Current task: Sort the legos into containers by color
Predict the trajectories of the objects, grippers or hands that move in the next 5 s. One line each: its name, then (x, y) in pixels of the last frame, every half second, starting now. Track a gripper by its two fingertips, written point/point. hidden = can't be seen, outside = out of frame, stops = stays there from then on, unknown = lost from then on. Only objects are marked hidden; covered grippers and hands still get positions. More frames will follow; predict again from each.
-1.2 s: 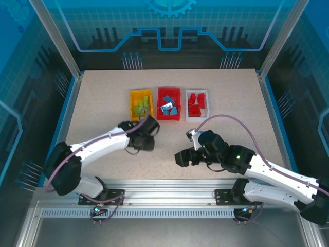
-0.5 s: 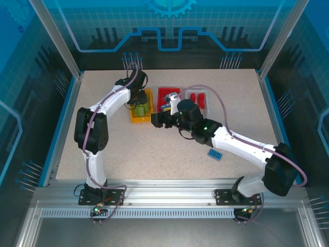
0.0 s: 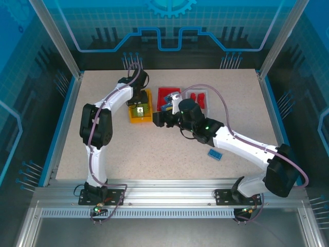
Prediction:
blue lego brick: hidden hidden (205, 135) (205, 135) (205, 136) (197, 129) (168, 100) (167, 101) stops
robot's left gripper: (133, 103)/(142, 101) (145, 100)/(155, 98) (162, 138)/(173, 140) (167, 135)/(178, 137) (168, 134)/(178, 137) (159, 127)/(170, 128) (142, 112)/(152, 110) (146, 114)/(156, 112) (162, 124)/(172, 124) (176, 146)/(186, 148) (177, 144)/(187, 146)
robot's right gripper: (154, 114)/(167, 110) (195, 126)/(211, 129) (208, 130)/(221, 137) (204, 125)/(211, 135) (204, 132)/(207, 141) (201, 129)/(204, 133) (164, 98)/(169, 99) (162, 96)/(170, 98) (178, 97)/(188, 99) (209, 158)/(224, 167) (207, 145)/(213, 161)

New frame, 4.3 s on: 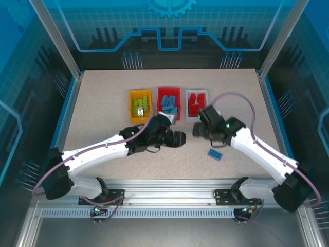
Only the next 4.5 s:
blue lego brick: (215, 154) (215, 153) (214, 151) (211, 147) (192, 124) (168, 103) (171, 100) stops
robot's left gripper: (174, 136)/(184, 138) (176, 145)/(186, 147) (178, 141)/(189, 143) (177, 139)/(188, 141) (159, 124)/(169, 124) (141, 107)/(151, 103) (141, 105)/(150, 101) (104, 120)/(119, 109) (94, 129)/(113, 124) (100, 117)/(118, 116)
robot's right gripper: (197, 130)/(212, 132) (206, 151)/(217, 165) (213, 143)/(217, 157) (212, 146)/(215, 155) (192, 123)/(197, 126) (165, 100)/(170, 100) (163, 101)/(175, 101) (200, 103)/(221, 105) (226, 128)/(245, 132) (220, 117)/(238, 117)

